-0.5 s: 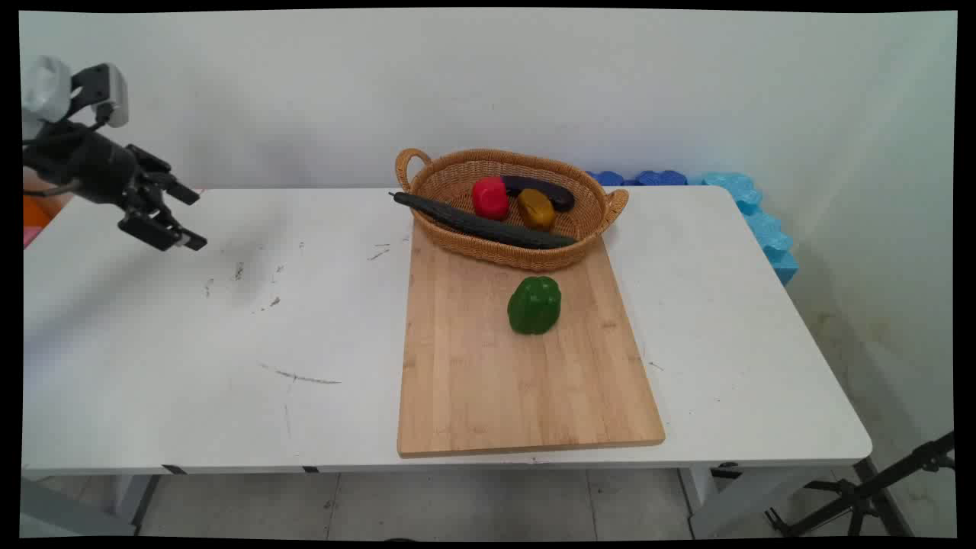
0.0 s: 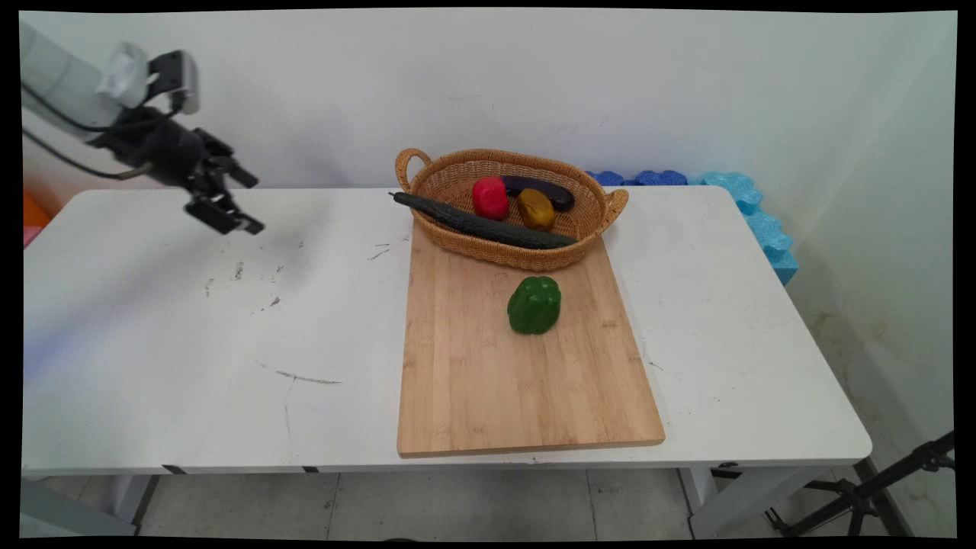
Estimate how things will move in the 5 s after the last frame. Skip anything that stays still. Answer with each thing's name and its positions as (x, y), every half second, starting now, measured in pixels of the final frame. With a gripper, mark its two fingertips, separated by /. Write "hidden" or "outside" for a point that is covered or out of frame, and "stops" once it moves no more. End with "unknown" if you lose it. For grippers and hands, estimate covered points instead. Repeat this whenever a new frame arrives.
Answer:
yellow-brown potato: (535, 210) (535, 210) (535, 210) (535, 210) (535, 210) (535, 210) (535, 210) (535, 210) (538, 207) (543, 195) (541, 180)
black robot gripper: (261, 229)/(255, 181) (335, 218)/(332, 171) (408, 208)/(410, 161) (479, 199)/(484, 152) (506, 210)/(519, 166) (518, 220)/(539, 178) (528, 225)/(550, 188) (538, 227)/(558, 196) (541, 223)/(560, 197) (547, 211)/(563, 184) (546, 198)/(557, 169)

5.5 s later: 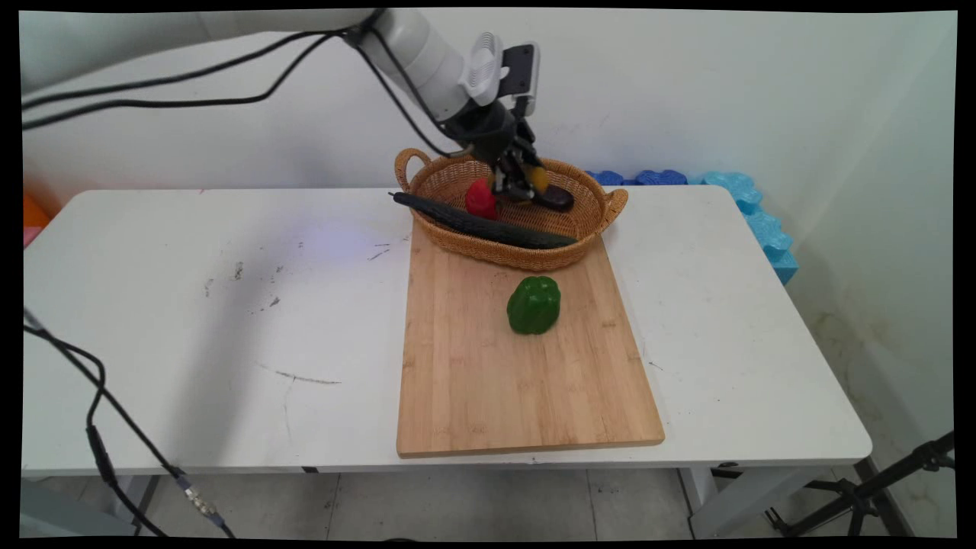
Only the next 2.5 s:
yellow-brown potato: (525, 177) (486, 213) (463, 250) (452, 280) (448, 303) (454, 309)
black robot gripper: (529, 197)/(538, 165) (492, 231)/(500, 196) (474, 269)/(478, 235) (465, 297)/(469, 264) (462, 320)/(468, 288) (465, 333)/(471, 288)

